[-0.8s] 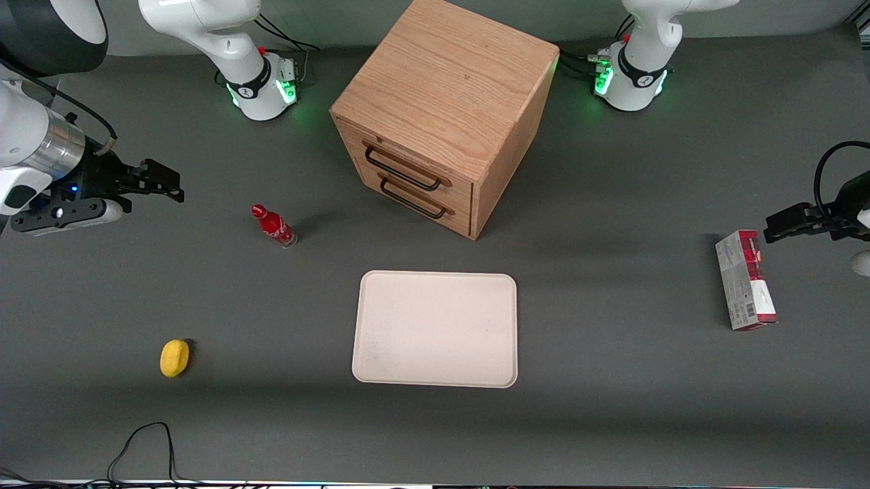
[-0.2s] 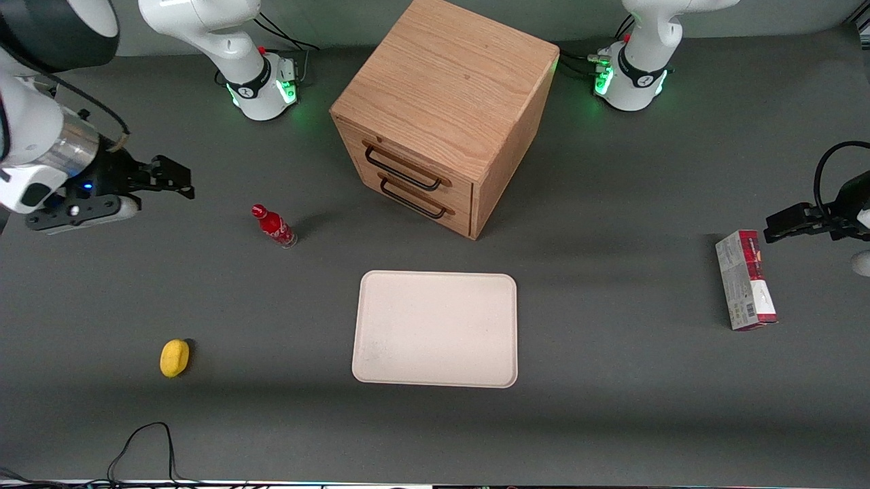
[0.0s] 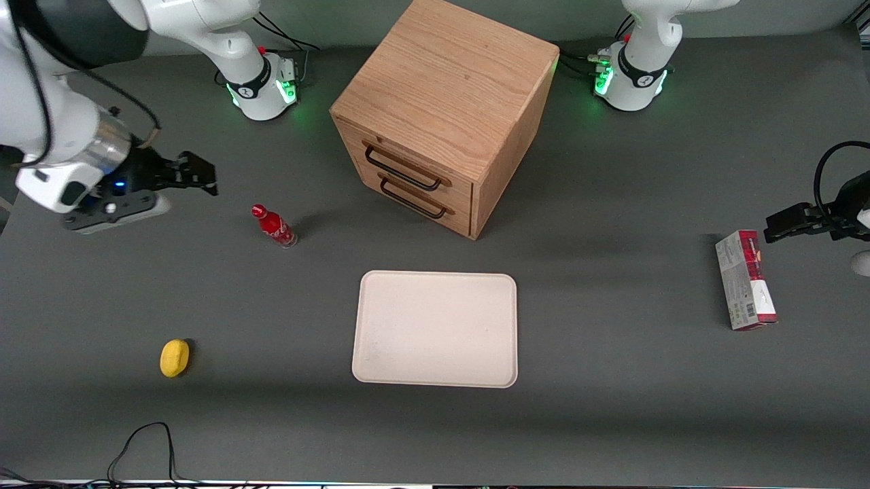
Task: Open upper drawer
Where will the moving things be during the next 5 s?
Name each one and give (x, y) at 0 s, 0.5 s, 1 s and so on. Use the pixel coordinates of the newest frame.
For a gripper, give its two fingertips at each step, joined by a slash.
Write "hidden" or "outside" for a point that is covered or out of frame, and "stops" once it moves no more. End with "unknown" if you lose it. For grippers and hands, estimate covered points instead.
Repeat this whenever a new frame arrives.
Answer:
wooden upper drawer with black handle: (436, 122) (436, 122) (436, 122) (436, 122) (436, 122) (435, 124) (421, 145) (406, 169) (395, 185) (388, 196) (384, 204)
gripper: (162, 204)/(212, 191) (298, 199)/(339, 172) (372, 204)/(399, 169) (379, 201)/(404, 166) (377, 203)/(400, 167) (372, 207)/(395, 172) (354, 233)/(380, 198) (333, 263)/(361, 231) (328, 279)/(356, 245) (322, 293)/(351, 260) (311, 304)/(341, 271)

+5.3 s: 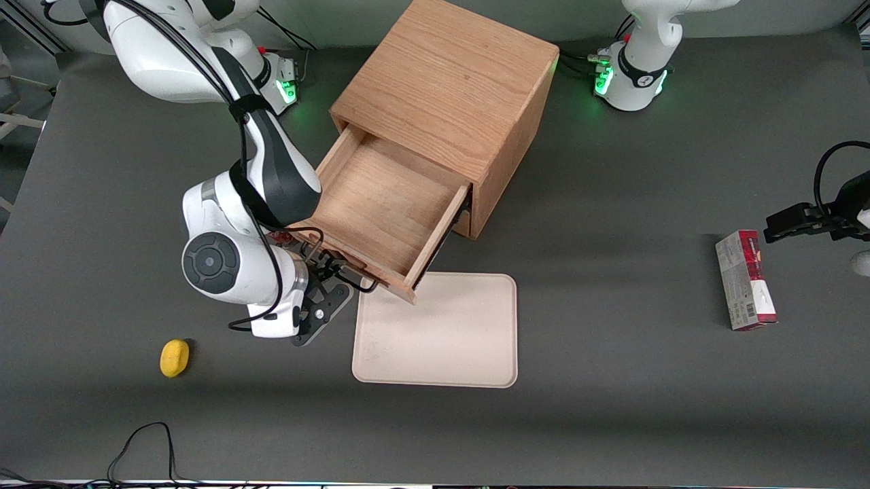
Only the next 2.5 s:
gripper: (309, 306)/(339, 273) (305, 309)/(336, 276) (304, 310)/(335, 278) (297, 312)/(329, 279) (237, 292)/(275, 259) (173, 247)/(215, 220)

